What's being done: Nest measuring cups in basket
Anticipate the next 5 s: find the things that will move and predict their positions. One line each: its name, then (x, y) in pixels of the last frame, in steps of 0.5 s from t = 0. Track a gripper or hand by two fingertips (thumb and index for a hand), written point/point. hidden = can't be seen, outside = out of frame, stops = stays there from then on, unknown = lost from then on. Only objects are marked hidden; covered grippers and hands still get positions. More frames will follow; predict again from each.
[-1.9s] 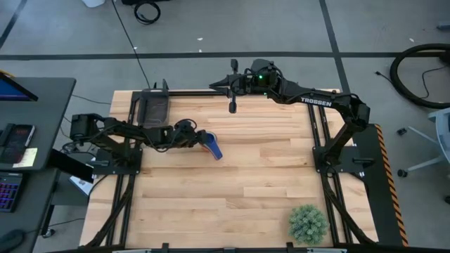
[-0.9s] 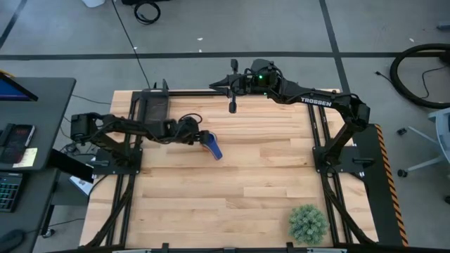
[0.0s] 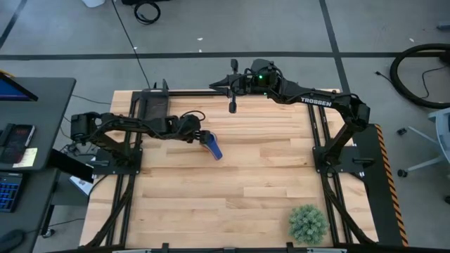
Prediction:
robot's left gripper: (197, 136)/(210, 138) (198, 138)/(211, 140) (200, 137)/(212, 138) (199, 136)/(212, 137) (201, 136)/(212, 137) (202, 138)/(210, 138) (206, 138)/(209, 138) stops

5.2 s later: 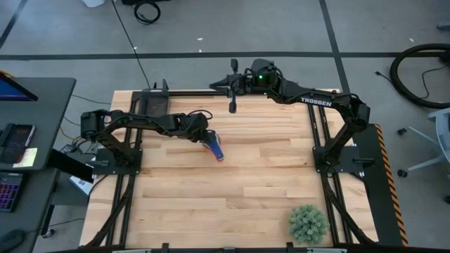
nested measuring cups: (212, 144) (212, 144) (211, 144) (206, 142) (198, 137) (194, 136) (187, 130) (176, 119) (169, 112) (163, 108) (162, 109)
robot's left gripper: (205, 137)/(208, 137) (204, 137)/(207, 138) (204, 137)/(207, 138) (199, 134)/(201, 135) (190, 130)/(193, 130) (186, 129)/(189, 129) (179, 122)/(182, 123) (168, 110)/(171, 111) (158, 102)/(162, 103) stops
robot's right gripper: (209, 87)/(209, 85) (209, 87)/(209, 85) (209, 87)/(209, 85) (209, 87)/(209, 85) (209, 83)/(209, 81) (208, 82)/(208, 80) (215, 91)/(215, 90) (214, 94)/(215, 93) (215, 95)/(215, 94) stops

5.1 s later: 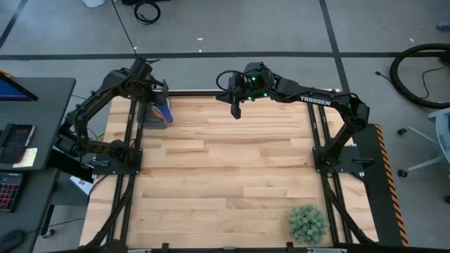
nested measuring cups: (162, 109) (162, 106) (161, 106) (156, 107) (156, 110) (159, 110) (162, 110) (167, 113) (172, 115) (173, 110) (170, 104)
gray plastic basket: (153, 109) (153, 109) (153, 109) (153, 109) (153, 109) (154, 109) (155, 110) (160, 109) (166, 109) stops
robot's left gripper: (155, 101)/(158, 101) (154, 96)/(157, 95) (150, 102)/(153, 100) (142, 103)/(145, 101) (143, 104)/(146, 103) (150, 109)/(153, 107) (150, 106)/(153, 105) (152, 109)/(155, 108) (163, 114)/(165, 113) (165, 107)/(167, 106) (159, 95)/(162, 95)

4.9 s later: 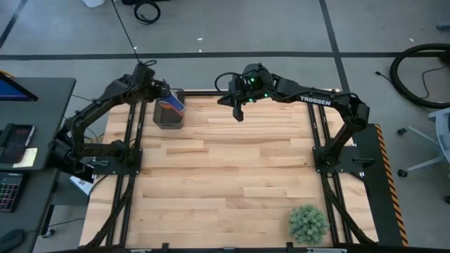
robot's left gripper: (159, 96)/(162, 95) (162, 97)/(165, 98) (163, 97)/(166, 98) (165, 86)/(167, 87) (166, 86)/(168, 87) (167, 89)/(169, 91) (169, 93)/(171, 95) (172, 96)/(173, 97) (171, 96)/(172, 98) (169, 96)/(171, 98) (168, 94)/(170, 96)
robot's right gripper: (217, 103)/(217, 102) (217, 103)/(217, 102) (217, 103)/(217, 102) (217, 101)/(217, 100) (218, 97)/(218, 95) (219, 95)/(219, 93) stops

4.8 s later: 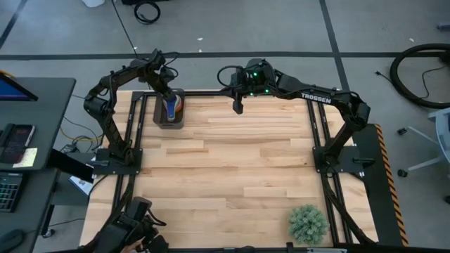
robot's left gripper: (169, 94)/(171, 97) (165, 90)/(168, 93) (162, 76)/(165, 79) (155, 65)/(159, 69) (113, 86)/(115, 90) (67, 119)/(69, 124) (53, 138)/(55, 144) (60, 140)/(63, 145) (106, 122)/(108, 127) (139, 110)/(141, 115) (156, 109)/(158, 113)
robot's right gripper: (219, 93)/(219, 92) (219, 93)/(219, 92) (223, 88)/(223, 87) (256, 77)/(256, 76) (305, 80)/(306, 78) (349, 91)/(349, 89) (355, 103)/(355, 101) (361, 116)/(362, 114) (333, 117)/(333, 116) (310, 114)/(310, 112) (293, 116)/(293, 115)

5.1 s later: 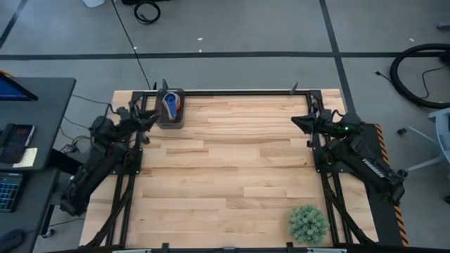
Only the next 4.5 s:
human hand: outside outside outside outside outside outside (1, 247)/(8, 244) (13, 228)/(24, 232) (12, 230)/(22, 235) (13, 231)/(22, 235)
robot's left gripper: (158, 109)/(160, 113) (167, 120)/(168, 124) (169, 126)/(169, 130) stops
robot's right gripper: (292, 118)/(292, 116) (287, 124)/(287, 122) (284, 129)/(284, 128) stops

